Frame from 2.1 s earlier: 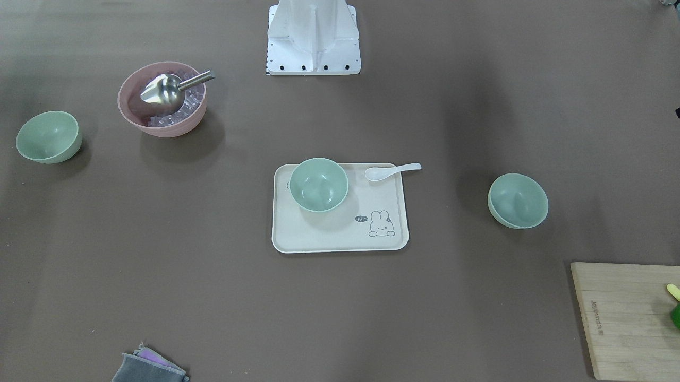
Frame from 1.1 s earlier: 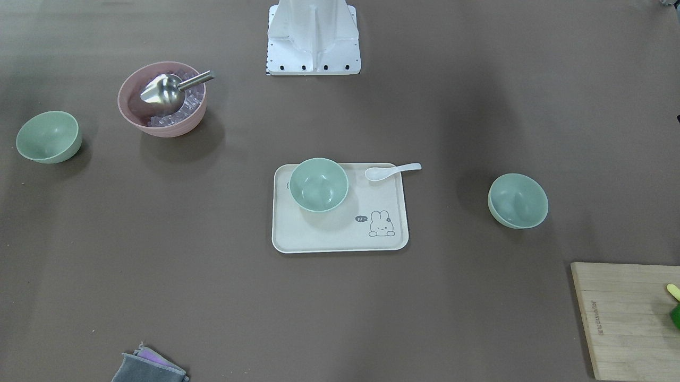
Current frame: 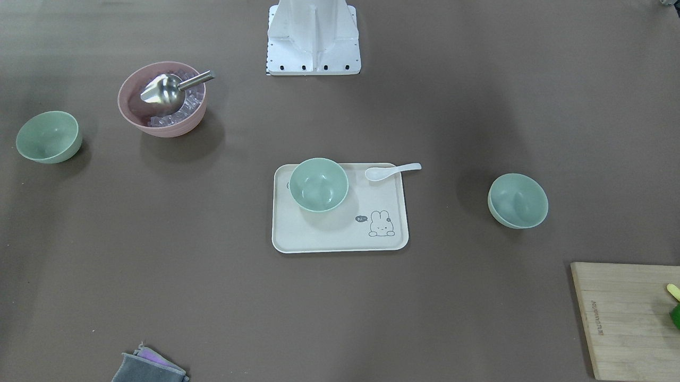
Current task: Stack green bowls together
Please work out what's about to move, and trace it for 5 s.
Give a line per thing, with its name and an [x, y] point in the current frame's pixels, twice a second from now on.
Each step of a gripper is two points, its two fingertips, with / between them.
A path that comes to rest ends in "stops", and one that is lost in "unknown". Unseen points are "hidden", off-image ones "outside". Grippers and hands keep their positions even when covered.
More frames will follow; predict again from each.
green bowl: [517, 201] [517, 201] [517, 201] [517, 201] [517, 201] [517, 201] [517, 201] [514, 201] [496, 197] [451, 189] [408, 181]
robot's left gripper: outside outside outside/[651, 194] [630, 210]/[590, 203] [590, 211]/[554, 206] [562, 208]/[533, 202] [555, 208]/[531, 203] [547, 210]/[534, 207] [533, 205]/[531, 205] [497, 193]/[495, 193] [421, 181]/[420, 181]
robot's right gripper: outside outside [20, 184]/outside [9, 168]/outside [6, 153]/outside stops

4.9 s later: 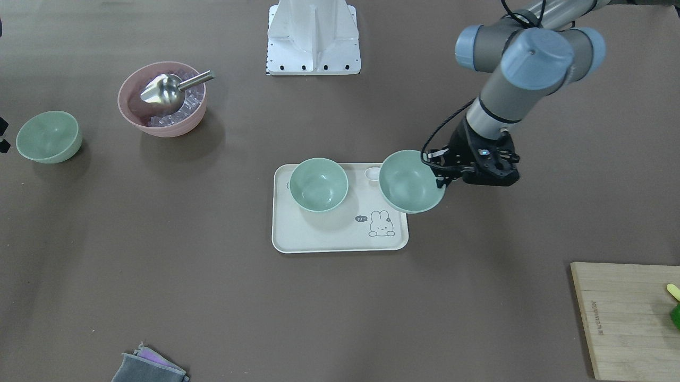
green bowl: [411, 181] [380, 180] [348, 178] [317, 176] [315, 177] [316, 177] [316, 179] stops
robot's left gripper: [429, 182]/[427, 182] [372, 174]/[371, 174] [344, 171]/[342, 171] [344, 172]/[342, 172] [346, 172]/[344, 172] [346, 173]/[345, 173] [346, 174]/[344, 174] [345, 177]/[344, 177] [346, 178]/[344, 178] [344, 178]/[341, 178] [354, 178]/[330, 177]

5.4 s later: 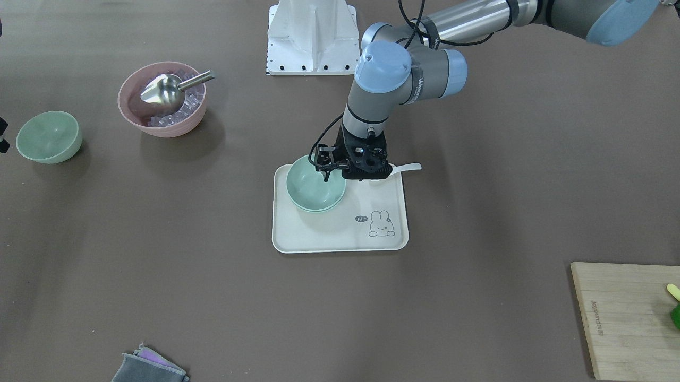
robot's left gripper: [373, 172]/[336, 171] [453, 165]/[412, 162] [611, 178]/[562, 169] outside/[672, 155] outside outside outside stops
robot's right gripper: [6, 151]/outside [5, 149]/outside [2, 141]/outside outside [19, 138]/outside [35, 140]/[3, 141] [38, 137]/[14, 139] [36, 135]/[16, 136] [32, 136]/[17, 136] [30, 136]/[17, 137] [25, 138]/[23, 138]

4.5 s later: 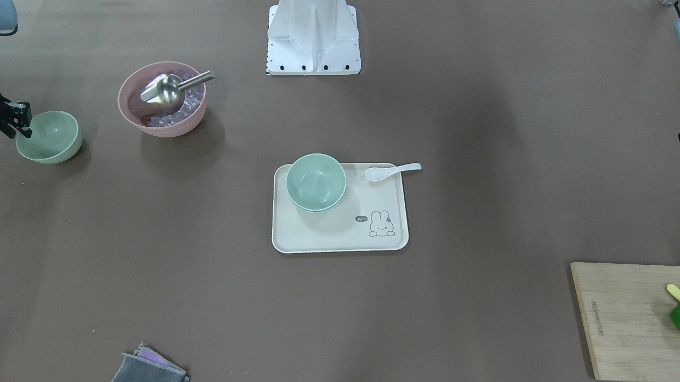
green bowl: [49, 137] [48, 144] [48, 151] [116, 158] [207, 166] [279, 166] [313, 163] [313, 167] [313, 172] [314, 176] [314, 178]
robot's left gripper: outside outside outside outside/[679, 136] outside/[679, 134] outside/[677, 129] outside/[676, 125] stops
robot's right gripper: [30, 136]/[17, 137] [26, 138]/[24, 138] [21, 145]/[19, 146] [37, 177]/[35, 177] [168, 170]/[166, 170] [256, 159]/[254, 159] [290, 158]/[288, 158] [292, 166]/[290, 166] [284, 170]/[282, 170] stops

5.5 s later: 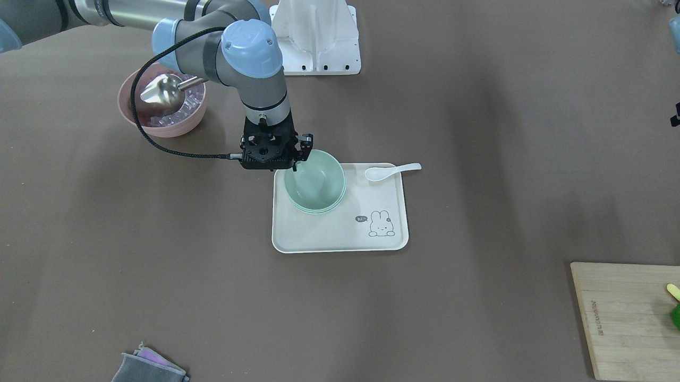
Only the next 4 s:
robot's left gripper: outside/[675, 124] outside/[675, 124] outside/[675, 124] outside/[677, 125] outside outside stops
robot's right gripper: [293, 169]/[276, 170] [304, 167]/[263, 168] [274, 184]/[231, 185] [196, 211]/[148, 215] [52, 218]/outside outside outside outside outside

